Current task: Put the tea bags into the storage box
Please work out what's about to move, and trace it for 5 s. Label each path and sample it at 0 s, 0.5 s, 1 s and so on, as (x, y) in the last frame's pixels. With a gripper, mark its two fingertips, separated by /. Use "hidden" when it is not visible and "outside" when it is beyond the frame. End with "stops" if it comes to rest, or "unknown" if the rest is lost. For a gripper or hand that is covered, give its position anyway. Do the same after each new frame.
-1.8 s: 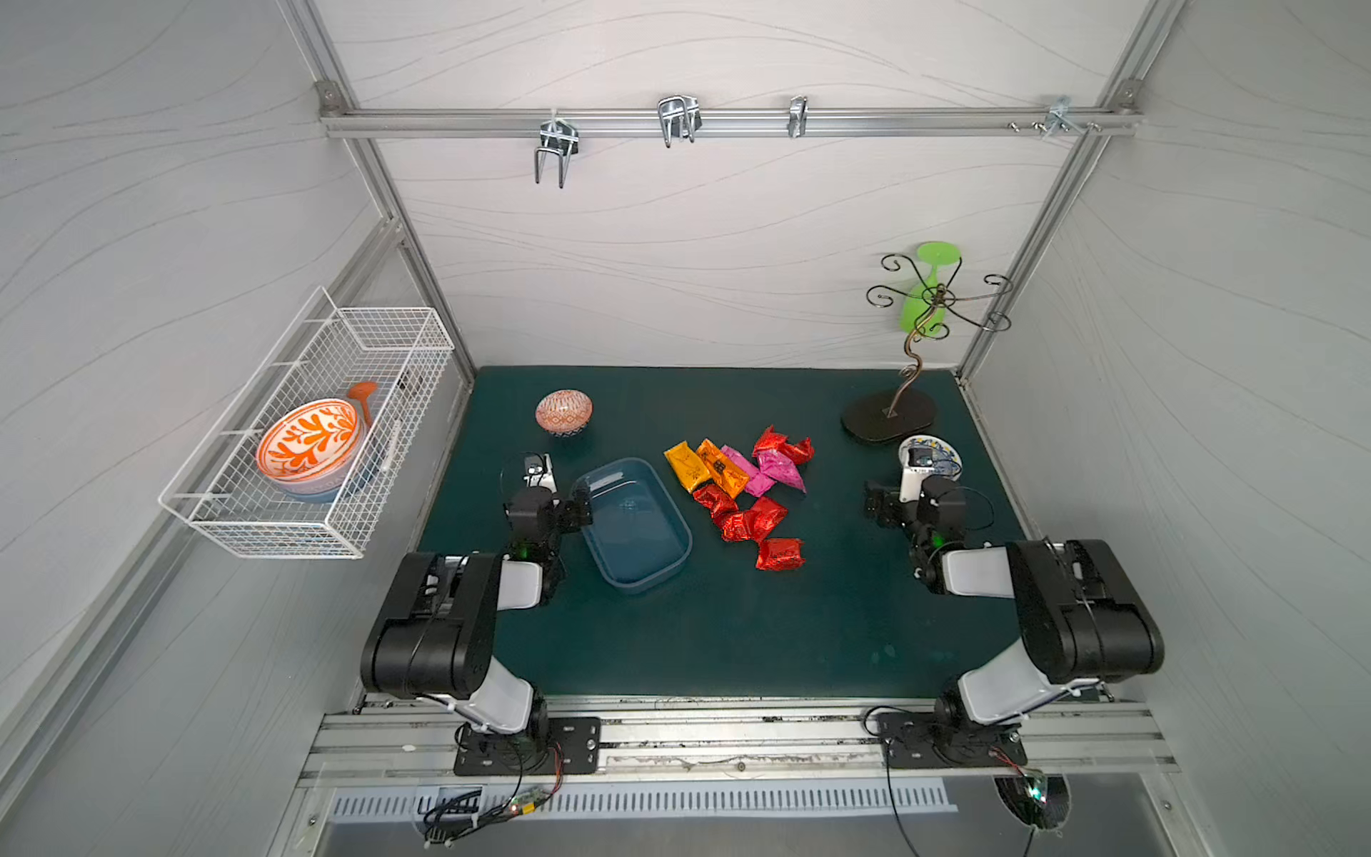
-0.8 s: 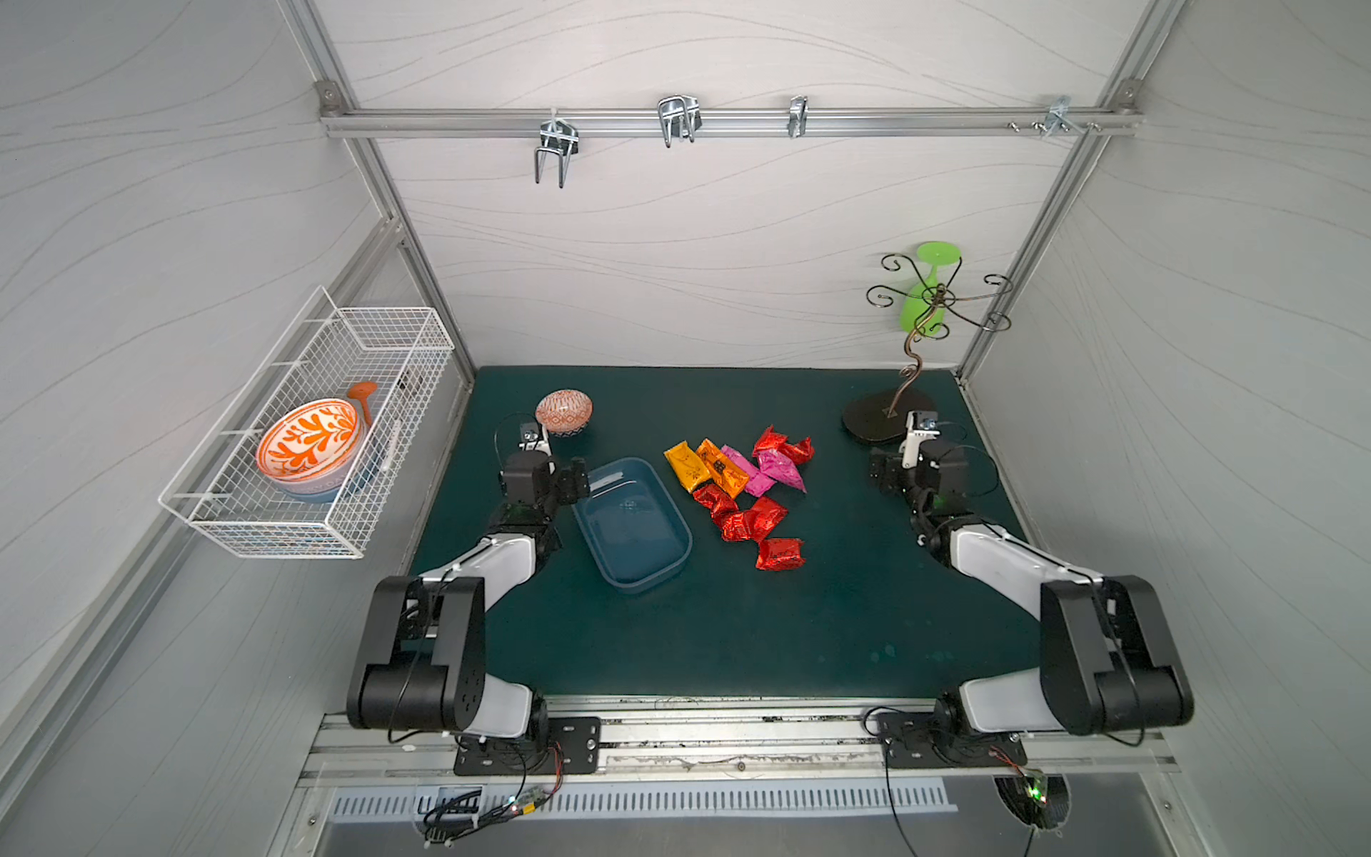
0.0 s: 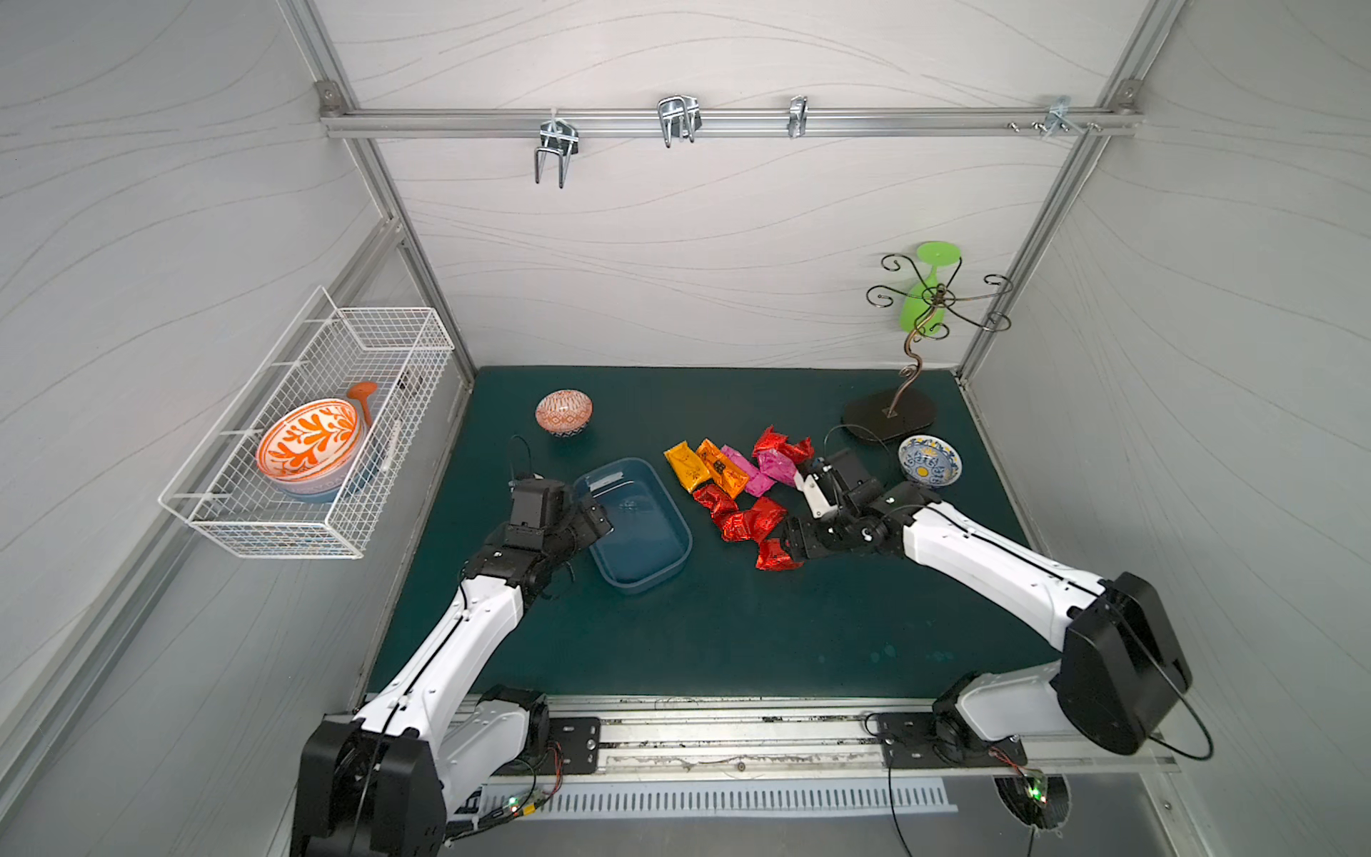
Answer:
blue storage box: (634, 525) (634, 525) (630, 525) (630, 525) (630, 525) (636, 527) (670, 547) stops
red tea bag: (780, 555) (780, 555) (780, 555) (717, 533) (641, 533) (656, 568) (696, 590) stops
left gripper: (613, 527)/(600, 506) (612, 536)/(599, 514) (606, 540)/(593, 518) (600, 541)/(587, 521) (587, 551)/(572, 530) (585, 557)/(570, 535) (593, 549)/(578, 530) (611, 536)/(598, 518) (625, 528)/(614, 511) stops
right gripper: (786, 553)/(782, 529) (799, 553)/(803, 532) (799, 555)/(799, 548) (735, 533)/(734, 527) (660, 529)/(658, 523) (669, 561)/(665, 555) (709, 585)/(698, 571) (745, 535)/(742, 516) (760, 507)/(762, 486) (747, 522)/(748, 507) (748, 526)/(747, 517)

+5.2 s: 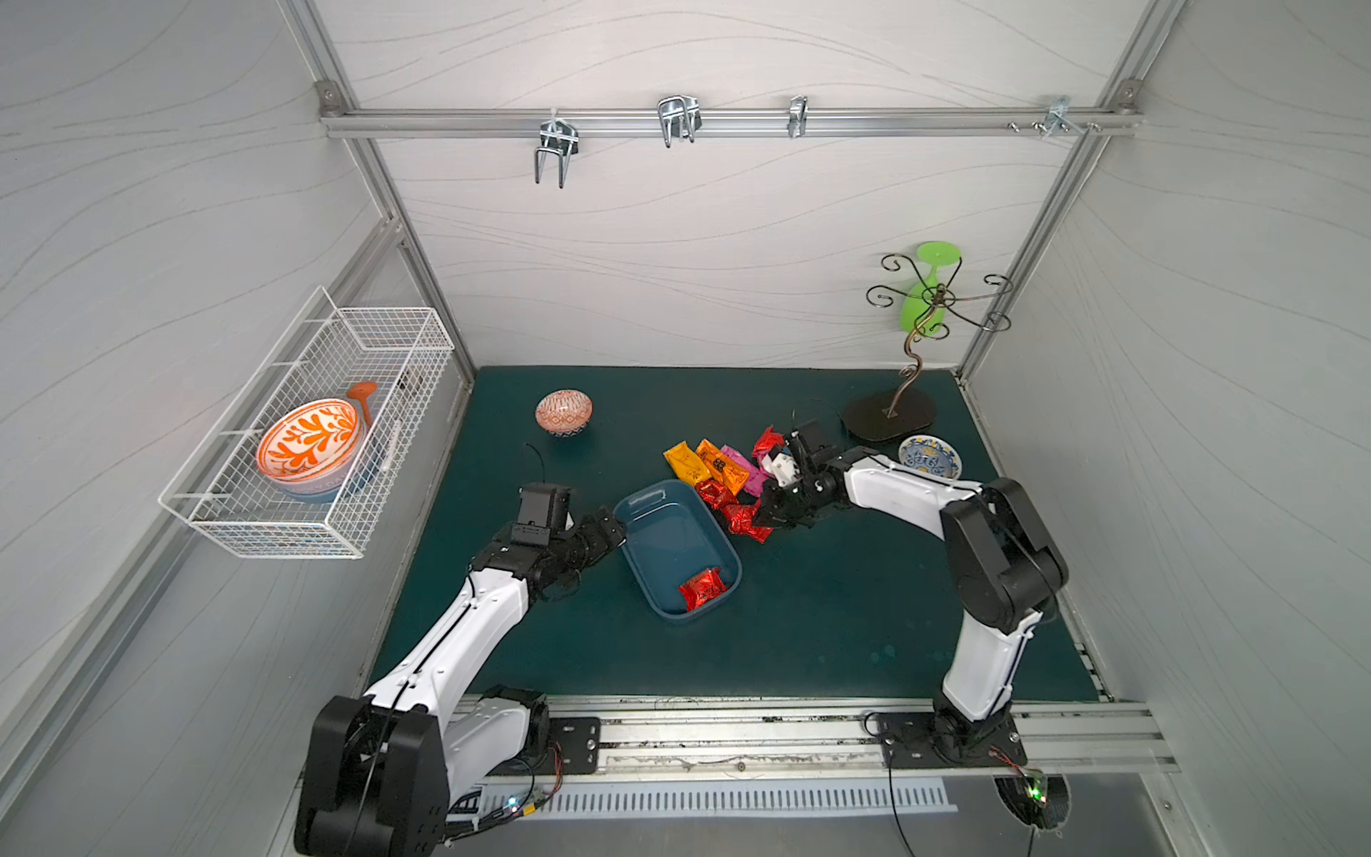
red tea bag: (739, 518) (707, 518) (692, 555) stops
red tea bag: (758, 523) (760, 521) hidden (760, 521) (760, 521) (760, 521) (758, 519) (758, 515) (748, 510) (697, 513) (663, 538)
right gripper: (754, 521)/(752, 514) (724, 523)/(722, 516) (709, 557)/(705, 551) (713, 551)/(701, 537) (765, 501)/(765, 480) (774, 514)/(775, 496) (768, 517)/(770, 505) (773, 514)/(773, 507) (763, 511)/(763, 505) (712, 516)/(712, 510) (678, 539)/(675, 530)

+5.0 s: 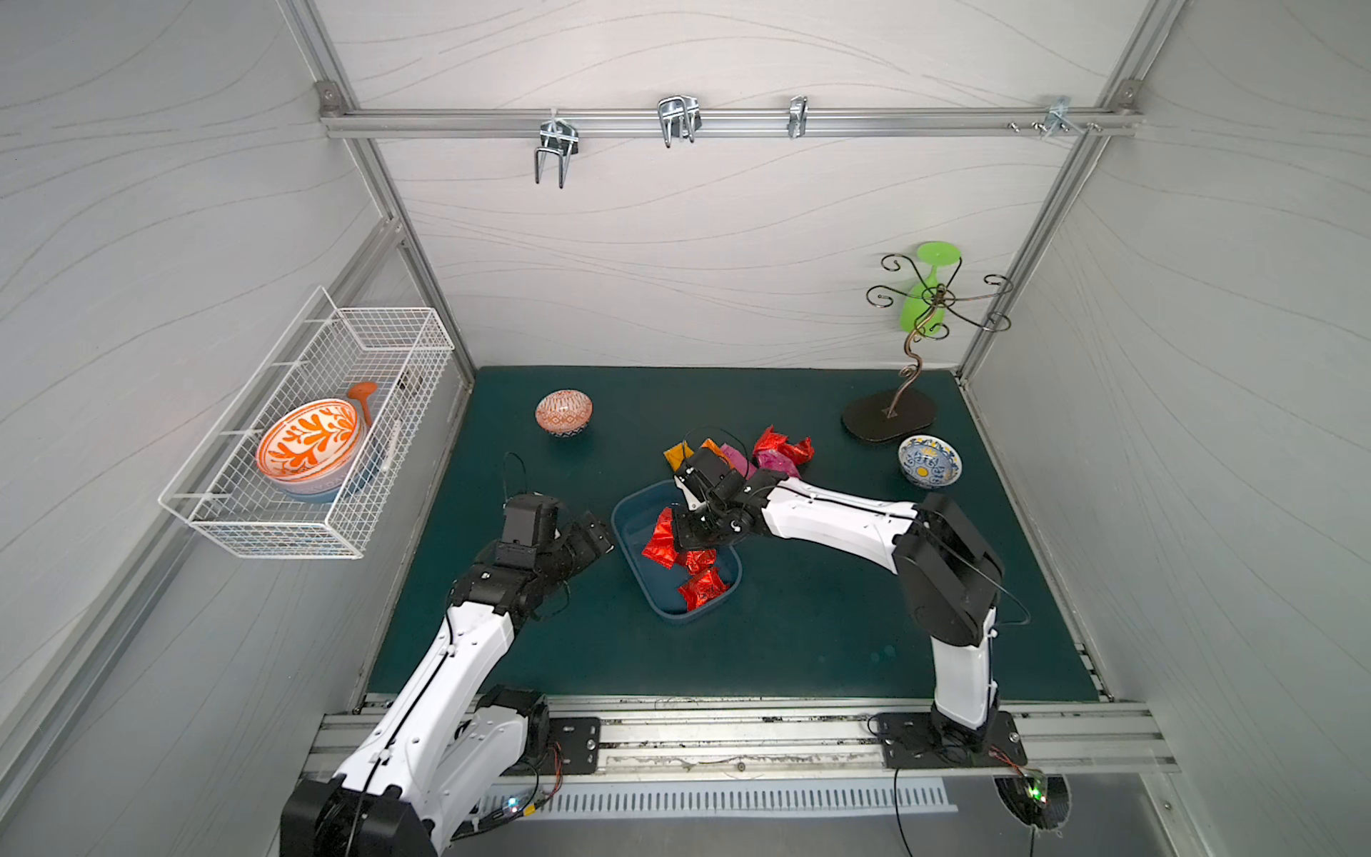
red tea bag: hidden hidden hidden (713, 497) (713, 497) (707, 497) (705, 492) (712, 479) (685, 494) (646, 540) (639, 544)
right gripper: (677, 538)/(675, 531) (685, 532)/(680, 513) (688, 513)/(685, 492) (738, 492)/(740, 471) (719, 503)/(721, 483) (706, 505)/(708, 488) (714, 496)/(714, 490) (721, 489)/(720, 483) (698, 500)/(696, 493) (666, 541)/(660, 529) (721, 500)/(719, 481)

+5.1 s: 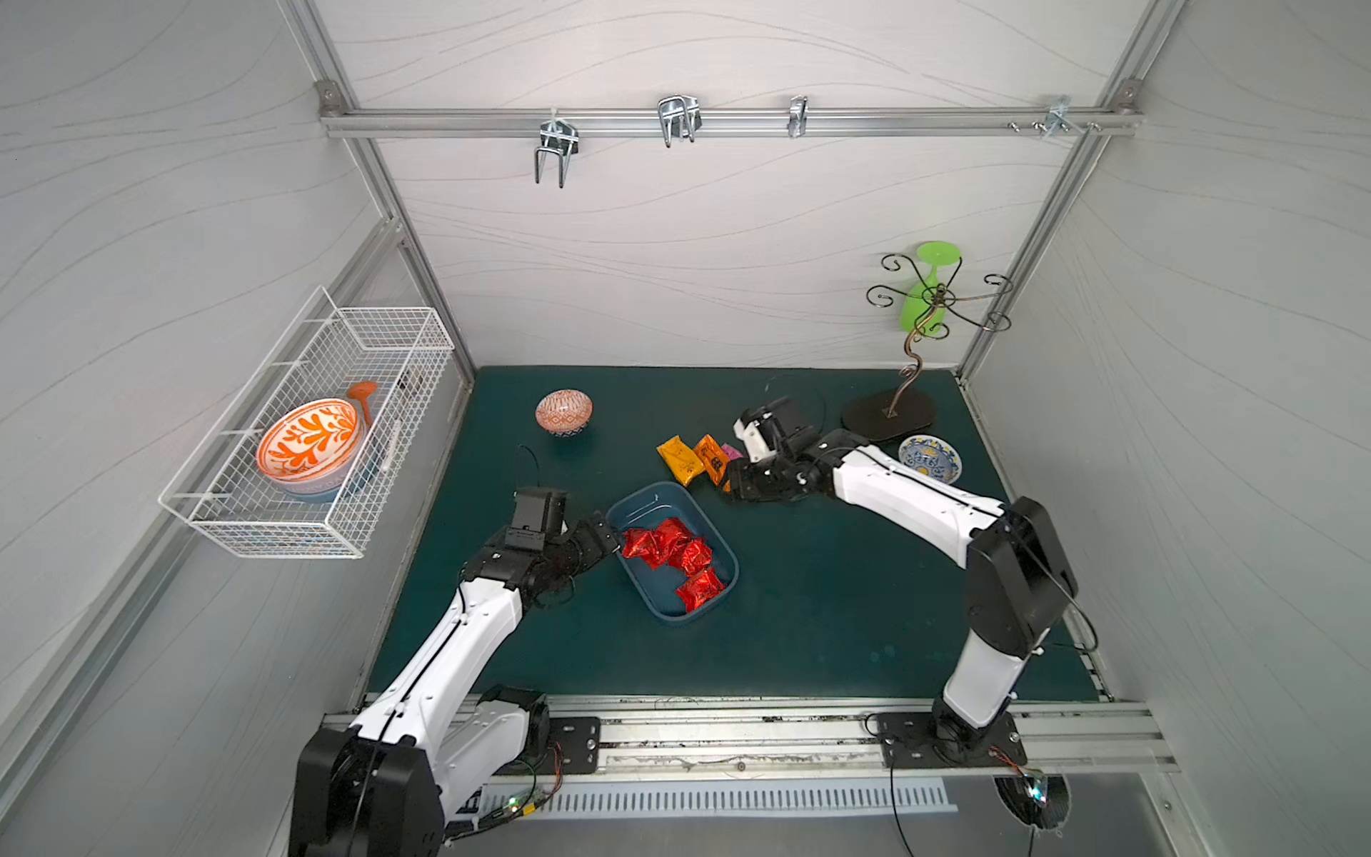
pink tea bag: hidden (780, 469) (779, 469) (778, 467) (779, 467) (775, 467) (766, 467) (706, 478) (656, 524) (660, 526) (669, 523)
right gripper: (730, 493)/(728, 473) (787, 471)/(787, 452) (784, 473)/(786, 455) (792, 479)/(792, 460) (780, 475)/(781, 459) (780, 482)/(775, 467) (770, 478)/(768, 469) (724, 489)/(720, 481) (673, 530)/(669, 521) (688, 523)/(682, 503) (720, 483)/(719, 462)

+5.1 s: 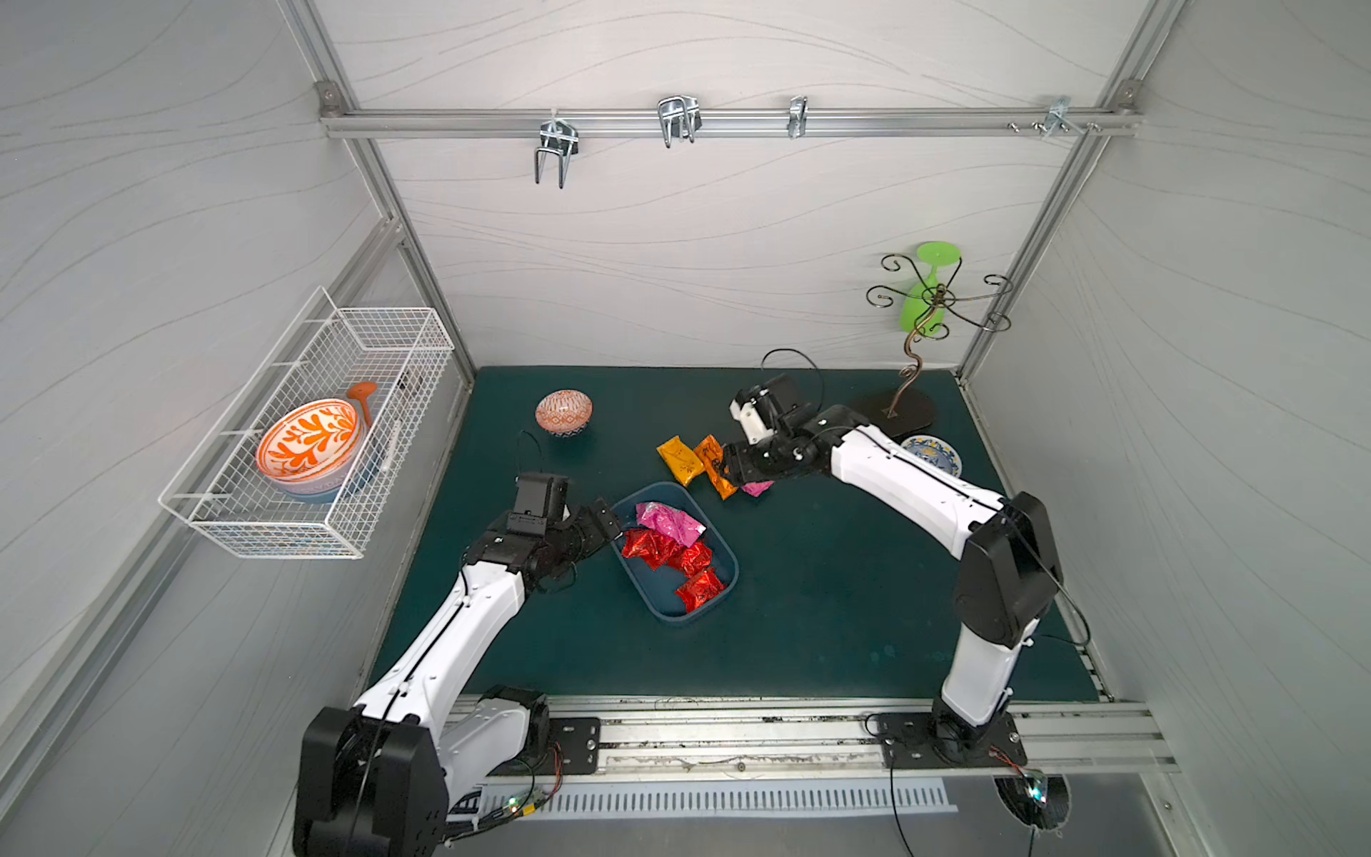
red tea bag: hidden hidden (799, 453) (799, 457) (786, 468) (719, 521) (671, 593) stops
right gripper: (724, 478)/(724, 456) (778, 452)/(777, 432) (787, 449)/(783, 435) (793, 454)/(787, 445) (785, 463)/(781, 457) (728, 511)/(724, 504) (681, 581)/(675, 572) (691, 562)/(682, 545) (713, 478)/(711, 457) (695, 453)/(695, 434) (682, 459)/(682, 440)

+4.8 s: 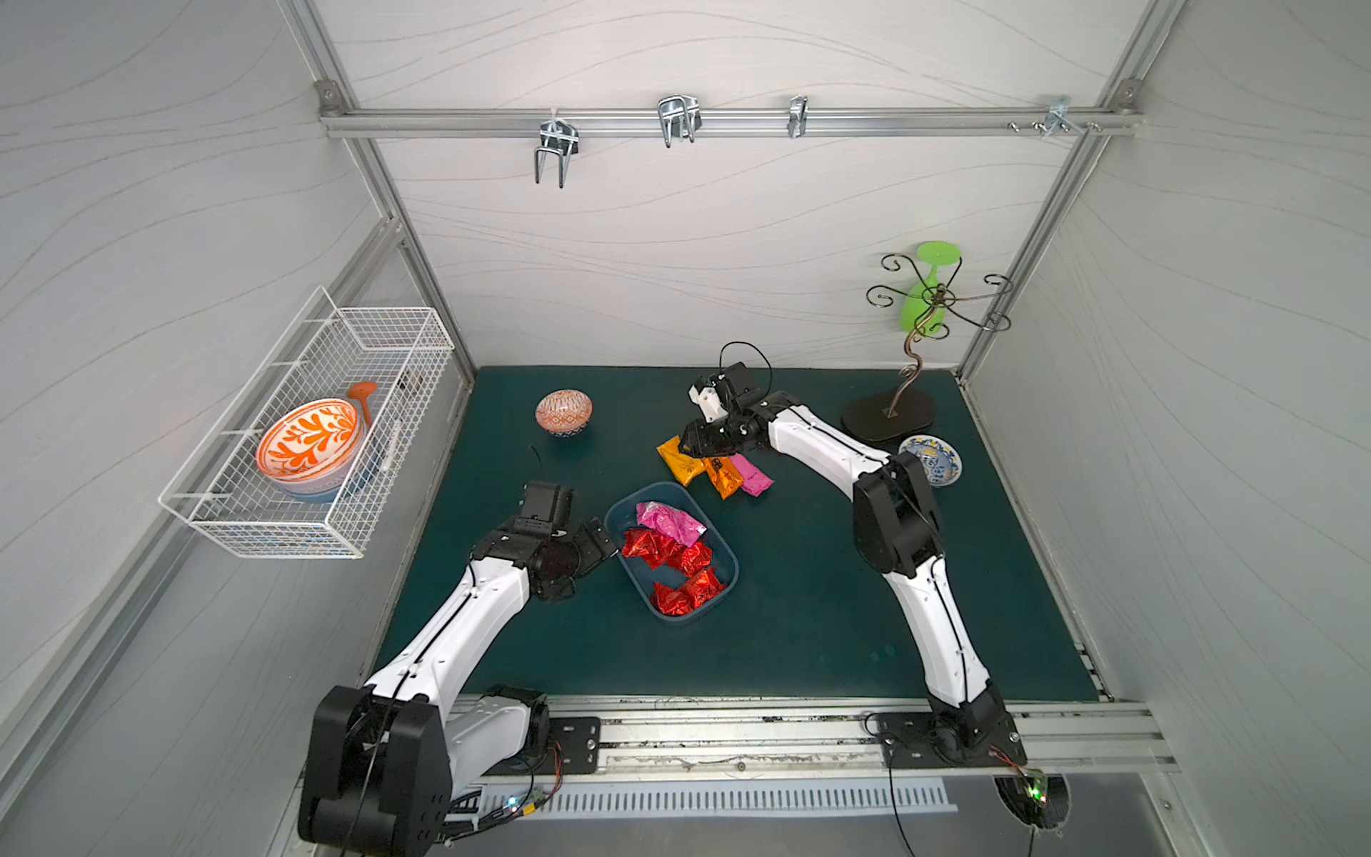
yellow tea bag: (679, 458) (688, 456) (698, 459) (694, 461) (694, 462) (704, 464) (692, 501) (673, 550) (664, 581) stops
orange tea bag: (718, 465) (720, 469) (733, 476) (737, 476) (748, 476) (750, 476) hidden hidden (750, 476) stops
pink tea bag: (748, 471) (748, 471) (763, 476) (766, 476) (781, 476) (787, 476) hidden hidden (788, 476) stops
left gripper: (615, 551)/(600, 525) (615, 566)/(598, 540) (615, 566)/(598, 540) (615, 565)/(598, 539) (615, 562)/(598, 536) (618, 536)/(603, 513) (633, 514)/(620, 491) (629, 517)/(616, 494) (623, 523)/(611, 499) (630, 527)/(617, 506) (630, 539)/(615, 516)
right gripper: (683, 454)/(683, 435) (681, 467)/(679, 448) (692, 471)/(690, 455) (693, 470)/(690, 457) (696, 471)/(692, 462) (708, 473)/(704, 464) (704, 506)/(700, 497) (683, 558)/(676, 545) (677, 576)/(664, 559) (745, 482)/(745, 461) (751, 472)/(751, 453)

